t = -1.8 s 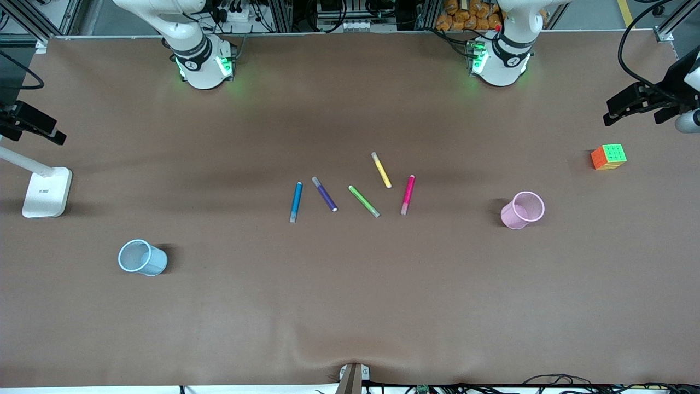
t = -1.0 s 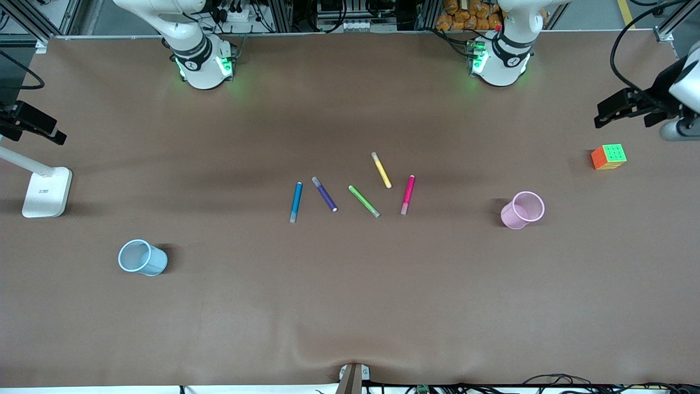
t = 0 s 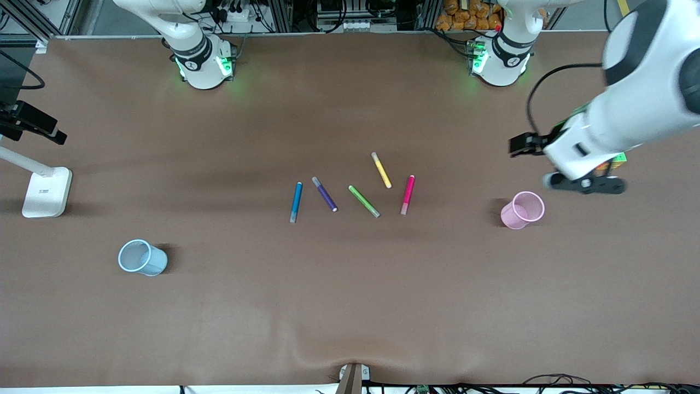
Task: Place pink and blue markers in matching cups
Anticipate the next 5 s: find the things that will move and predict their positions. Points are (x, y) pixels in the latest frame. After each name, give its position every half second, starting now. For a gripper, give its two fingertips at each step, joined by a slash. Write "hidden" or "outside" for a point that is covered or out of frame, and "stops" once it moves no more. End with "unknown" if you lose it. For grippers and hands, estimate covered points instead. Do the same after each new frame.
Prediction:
robot's left gripper: (516, 155)/(557, 158) (463, 161)/(502, 165) (448, 169)/(485, 174) (423, 181)/(458, 186) (407, 183)/(438, 187) (403, 185)/(433, 190) (396, 194)/(425, 198) (394, 198)/(422, 203) stops

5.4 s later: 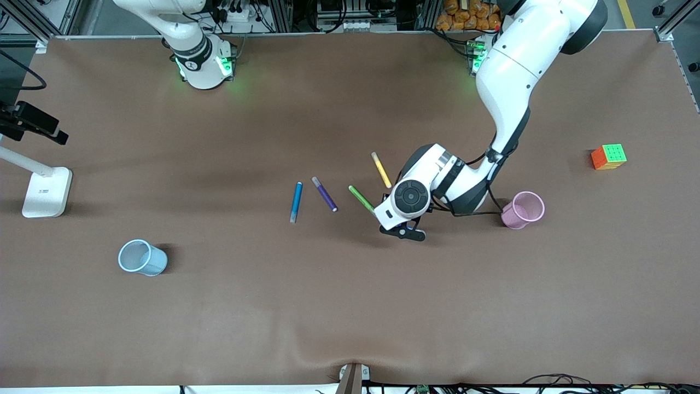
pink marker: hidden hidden hidden hidden hidden hidden hidden (463, 212) (495, 209) (541, 195) (577, 179)
robot's left gripper: (394, 203)/(419, 207) (394, 203)/(419, 207) (397, 202)/(418, 207) (397, 201)/(415, 206) (399, 202)/(413, 206) (405, 209)/(410, 210) (423, 218)/(429, 219) (456, 228)/(463, 229) (495, 224)/(502, 224) (544, 211)/(551, 212) (575, 190)/(582, 193)
robot's right gripper: (23, 137)/(65, 140) (36, 141)/(77, 143) (67, 152)/(107, 152) (149, 182)/(187, 174) (195, 208)/(228, 201) (223, 228)/(254, 225) (258, 227)/(287, 226) (275, 215)/(304, 215) (280, 212)/(307, 211) (284, 212)/(302, 212) (290, 211)/(295, 211)

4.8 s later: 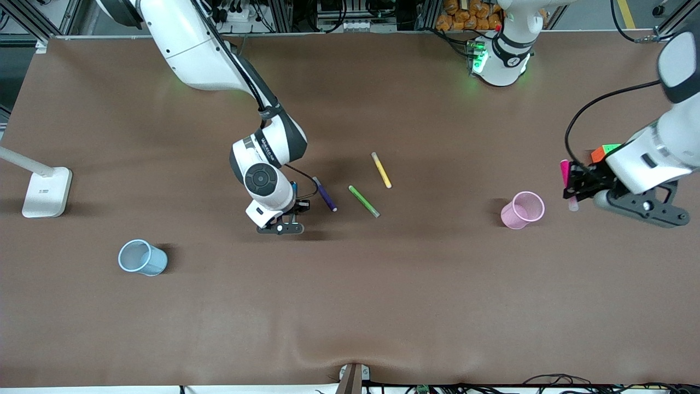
pink marker: (569, 185) (591, 170) (578, 163) (563, 172) (546, 188) (533, 202) (528, 208) (524, 209) stops
blue marker: (295, 202) (285, 205) (232, 229) (192, 246) (158, 254) (139, 256) (133, 258) (135, 258) (138, 258) stops
robot's left gripper: (566, 198)/(574, 200) (589, 181)/(596, 184) (574, 172)/(581, 176) (561, 179)/(567, 183) (537, 190)/(540, 195) (532, 207)/(535, 213) (526, 211)/(528, 217) (520, 209)/(521, 214) (521, 205)/(522, 210) stops
robot's right gripper: (290, 211)/(296, 211) (284, 217)/(289, 217) (233, 243)/(239, 241) (191, 259)/(197, 256) (154, 262)/(159, 258) (131, 266)/(136, 260) (127, 269)/(131, 263) (131, 263)/(135, 257) (135, 264)/(138, 258) (127, 272)/(139, 250) (108, 282)/(128, 249)

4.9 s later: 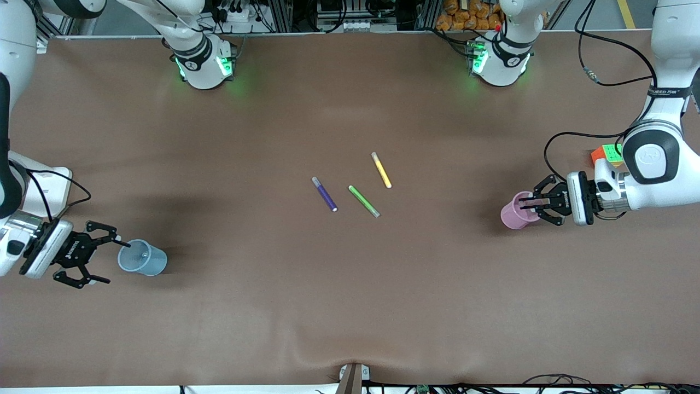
robot's left gripper: (520, 202)/(521, 208) (521, 196)/(524, 212) (530, 188)/(537, 219) (542, 194)/(557, 225) (533, 203)/(561, 225) (550, 200)/(588, 214) (593, 187)/(637, 191) (605, 186)/(649, 186) (612, 183)/(656, 181) (605, 175)/(648, 172) (593, 164)/(635, 155)
robot's right gripper: (111, 281)/(129, 248) (92, 276)/(117, 245) (64, 242)/(97, 221) (59, 195)/(96, 187) (34, 155)/(74, 154) (33, 142)/(73, 142) (28, 133)/(70, 132) (22, 133)/(65, 133) stops

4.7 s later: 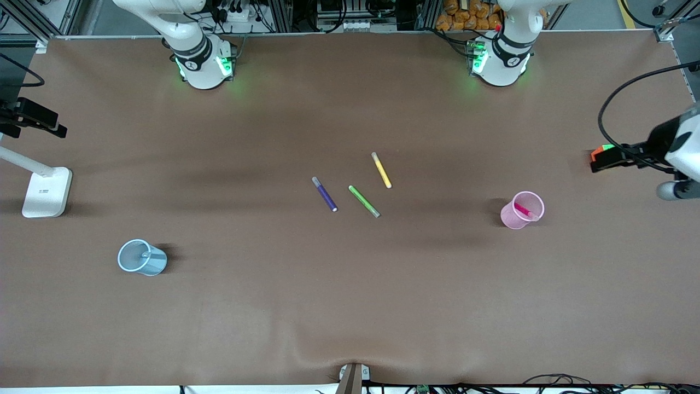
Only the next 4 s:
robot's left gripper: (595, 170)/(638, 165) (601, 165)/(644, 155) (617, 160)/(662, 154) (620, 154)/(666, 148) (616, 129)/(663, 123) (609, 114)/(655, 109) (602, 117)/(646, 113) (606, 118)/(650, 111) (605, 124)/(649, 117)

